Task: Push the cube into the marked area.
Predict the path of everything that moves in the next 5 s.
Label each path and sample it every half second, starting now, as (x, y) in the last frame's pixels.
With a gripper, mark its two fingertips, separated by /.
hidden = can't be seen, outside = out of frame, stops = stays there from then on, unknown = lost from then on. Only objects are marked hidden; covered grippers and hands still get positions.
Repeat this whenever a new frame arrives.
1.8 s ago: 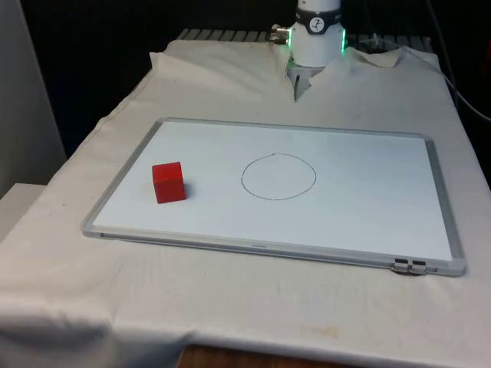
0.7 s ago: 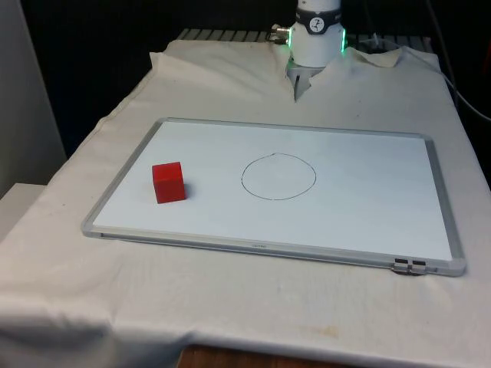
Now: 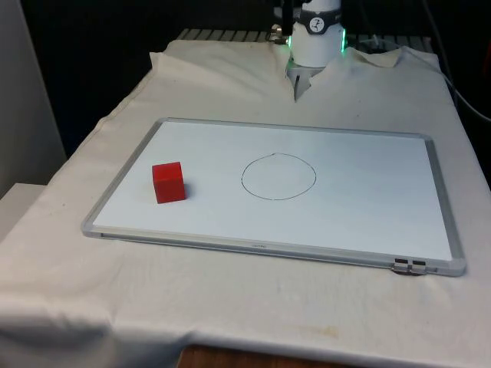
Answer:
red cube: (169, 182) (169, 182) (169, 182) (169, 182) (169, 182) (169, 182) (169, 182) (169, 182) (173, 183) (180, 183) (186, 183)
black robot gripper: (285, 35)/(290, 35) (252, 74)/(257, 74) (222, 104)/(228, 104) (188, 119)/(193, 120) (153, 137)/(158, 138) (132, 154)/(136, 154) (124, 169)/(129, 169) (130, 174)/(134, 175) (144, 179)/(148, 179) (155, 182)/(160, 182) (163, 182)/(169, 182)

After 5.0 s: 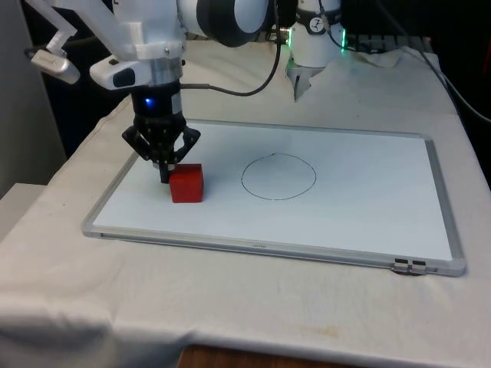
red cube: (186, 183) (209, 187) (219, 188) (236, 190) (253, 193) (259, 191) (265, 186) (274, 176) (281, 167) stops
black robot gripper: (163, 182)/(169, 182) (185, 191)/(189, 192) (196, 193)/(201, 193) (213, 197)/(219, 197) (231, 200)/(237, 200) (242, 203)/(247, 203) (252, 200)/(257, 200) (263, 187)/(268, 187) (271, 180)/(276, 180) (272, 175)/(277, 175) (271, 157)/(276, 157)

